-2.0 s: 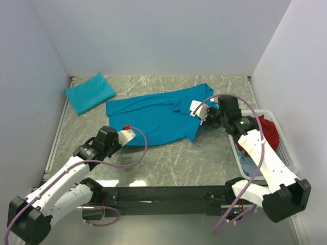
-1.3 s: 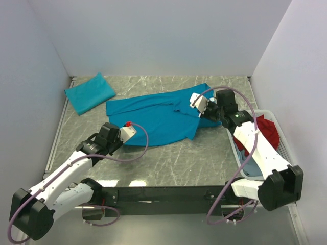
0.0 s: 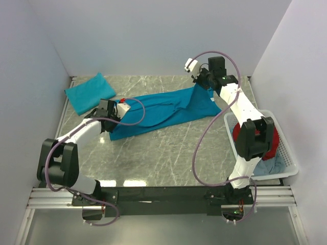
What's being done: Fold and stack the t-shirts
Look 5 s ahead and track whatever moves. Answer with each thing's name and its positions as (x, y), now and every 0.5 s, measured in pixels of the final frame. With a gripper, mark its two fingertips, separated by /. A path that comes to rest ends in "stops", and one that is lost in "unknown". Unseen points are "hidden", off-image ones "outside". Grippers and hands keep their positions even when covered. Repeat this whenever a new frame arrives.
robot's left gripper: (111, 126)/(111, 126) (108, 125)/(108, 125) (109, 123)/(109, 123) (110, 121)/(110, 121) (108, 117)/(111, 119) (93, 101)/(111, 108) (97, 118)/(114, 125) (100, 119)/(117, 126) (101, 119)/(118, 126) (104, 119)/(121, 127) (105, 119)/(121, 127)
robot's right gripper: (200, 82)/(200, 82) (201, 82)/(201, 82) (205, 81)/(205, 81) (205, 81)/(205, 81) (200, 81)/(200, 81) (192, 85)/(192, 85) (188, 86)/(188, 86) (185, 87)/(186, 85) (183, 92)/(186, 87) (183, 101)/(185, 96) (183, 108)/(185, 105)

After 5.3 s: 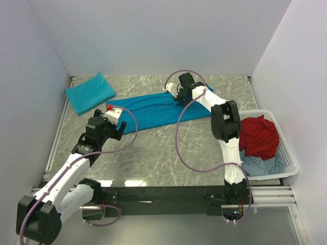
teal t-shirt with white neck label: (164, 109) (164, 109) (164, 109) (164, 110) (164, 110) (163, 115) (162, 139) (161, 145) (161, 145) (157, 140) (146, 129)
robot's left gripper: (105, 119)/(121, 127) (105, 119)/(121, 127) (98, 117)/(117, 122) (73, 114)/(94, 108) (73, 114)/(94, 108) (77, 113)/(97, 108) (118, 103)/(134, 105) (156, 107)/(166, 107) (168, 111)/(173, 110) (166, 109)/(166, 109) (129, 99)/(131, 99)
robot's right gripper: (184, 104)/(184, 104) (169, 94)/(171, 88) (159, 106)/(161, 98) (138, 140)/(136, 132) (136, 131)/(135, 125) (143, 139)/(143, 139) (169, 170)/(165, 162) (200, 125)/(204, 119) stops

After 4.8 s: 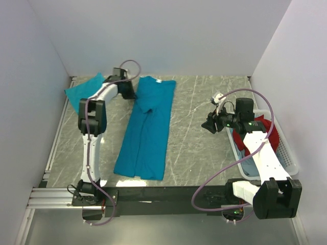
robot's left gripper: (137, 99)/(137, 99) (121, 97)/(130, 93) (123, 99)/(129, 96) (127, 97)/(128, 96) (127, 96)/(128, 95) (134, 94)/(136, 94) (142, 93)/(147, 93) (120, 78)/(130, 75) (126, 101)/(133, 96) (126, 99)/(130, 96) (127, 97)/(128, 96)
robot's right gripper: (202, 125)/(206, 119) (201, 126)/(206, 120) (201, 126)/(206, 121) (202, 126)/(206, 121) (202, 128)/(206, 123) (202, 128)/(206, 123) (201, 129)/(206, 123) stops

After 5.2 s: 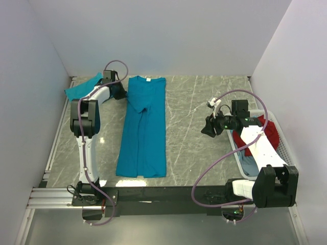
teal t-shirt with white neck label: (144, 128) (144, 128) (144, 128) (144, 128) (144, 128) (144, 128) (144, 128) (144, 128) (144, 128) (144, 128) (153, 129)
robot's left gripper: (128, 96)/(128, 96) (138, 93)/(138, 93) (151, 93)/(157, 93) (125, 90)/(134, 89) (110, 120)/(120, 116) (102, 126)/(114, 121) (98, 122)/(112, 119) (98, 122)/(112, 119) (99, 121)/(113, 118) (99, 121)/(113, 118) (117, 124)/(127, 122)
robot's right gripper: (201, 131)/(205, 126) (201, 131)/(205, 126) (201, 131)/(205, 126) (199, 134)/(202, 128) (169, 176)/(165, 167) (166, 182)/(162, 175) (170, 184)/(164, 177) (165, 180)/(161, 173) (164, 180)/(160, 173) (159, 172)/(159, 171) (186, 167)/(186, 167)

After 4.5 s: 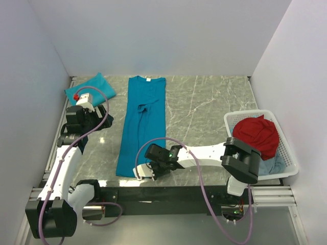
teal t-shirt with white neck label: (144, 128) (154, 129) (158, 131) (157, 130) (155, 127) stops
robot's left gripper: (99, 121)/(113, 118) (117, 124)/(127, 122) (125, 108)/(133, 104) (130, 97)/(131, 97) (120, 99)/(129, 96) (139, 113)/(149, 124) (155, 167)/(153, 182) (151, 169)/(151, 177) (150, 172)/(150, 172) stops
robot's right gripper: (159, 172)/(159, 171) (186, 167)/(186, 167) (187, 152)/(187, 144) (188, 149)/(189, 141) (188, 149)/(189, 141) (187, 171)/(183, 157) (189, 169)/(185, 155) (188, 171)/(184, 157) (185, 176)/(180, 163) (183, 173)/(179, 163) (180, 165)/(180, 165)

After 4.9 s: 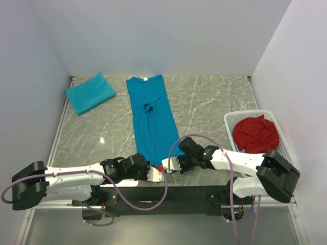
teal t-shirt with white neck label: (155, 127) (153, 117) (152, 110) (151, 107) (151, 105) (151, 105) (151, 105) (151, 105) (152, 106) (155, 113) (163, 133)
robot's left gripper: (150, 170)/(150, 170) (142, 146)/(142, 146) (141, 114)/(141, 114) (140, 108)/(140, 108) (140, 101)/(140, 101) (122, 90)/(134, 100) (139, 121)/(143, 134) (137, 124)/(140, 135) (136, 128)/(136, 130) (141, 135)/(141, 135) (150, 159)/(150, 159)
robot's right gripper: (180, 166)/(180, 166) (172, 138)/(172, 138) (166, 109)/(166, 109) (164, 104)/(164, 104) (163, 96)/(163, 96) (166, 93)/(172, 87) (173, 129)/(172, 119) (171, 132)/(169, 122) (170, 125)/(169, 123) (176, 138)/(176, 138) (189, 161)/(189, 161)

